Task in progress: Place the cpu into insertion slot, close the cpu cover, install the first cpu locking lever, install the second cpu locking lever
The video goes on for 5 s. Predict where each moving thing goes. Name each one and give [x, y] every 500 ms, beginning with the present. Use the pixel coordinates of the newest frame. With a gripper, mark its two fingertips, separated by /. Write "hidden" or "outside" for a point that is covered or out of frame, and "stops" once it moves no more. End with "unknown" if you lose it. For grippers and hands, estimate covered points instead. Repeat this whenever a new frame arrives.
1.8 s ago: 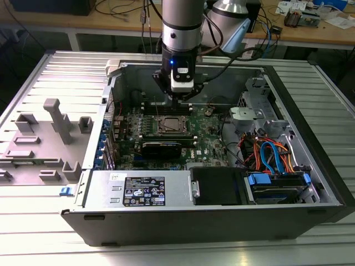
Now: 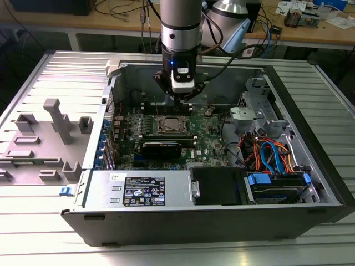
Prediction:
gripper: [178, 107]/[178, 107] [178, 107]/[178, 107] [178, 107]/[177, 107] [175, 107]/[175, 107] [171, 107]/[171, 107] [171, 107]/[171, 107] [170, 107]/[170, 107] [167, 106]/[166, 106] [165, 107]/[164, 107] [159, 107]/[159, 107] [154, 107]/[154, 107]

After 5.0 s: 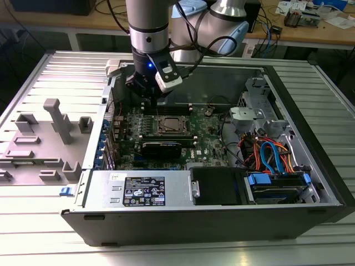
metal CPU locking lever: [156, 107] [156, 107] [156, 107] [156, 107] [156, 107] [158, 107] [164, 109] [168, 111] stops
gripper: [154, 107]/[154, 107] [154, 107]/[154, 107] [153, 107]/[153, 107] [152, 105]/[152, 105] [151, 103]/[151, 103] [151, 102]/[151, 102] [156, 101]/[156, 101] [164, 103]/[164, 103] stops

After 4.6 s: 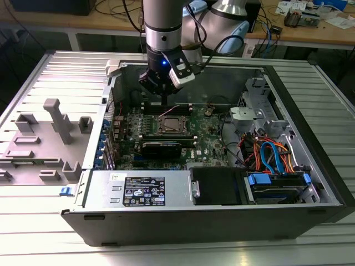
gripper: [164, 103]/[164, 103] [165, 104]/[165, 104] [165, 106]/[165, 106] [165, 108]/[165, 108] [165, 108]/[165, 108] [166, 108]/[166, 108] stops

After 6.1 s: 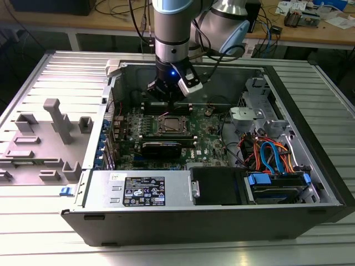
gripper: [170, 110]/[170, 110] [172, 110]/[172, 110] [175, 111]/[175, 111] [176, 112]/[176, 112] stops

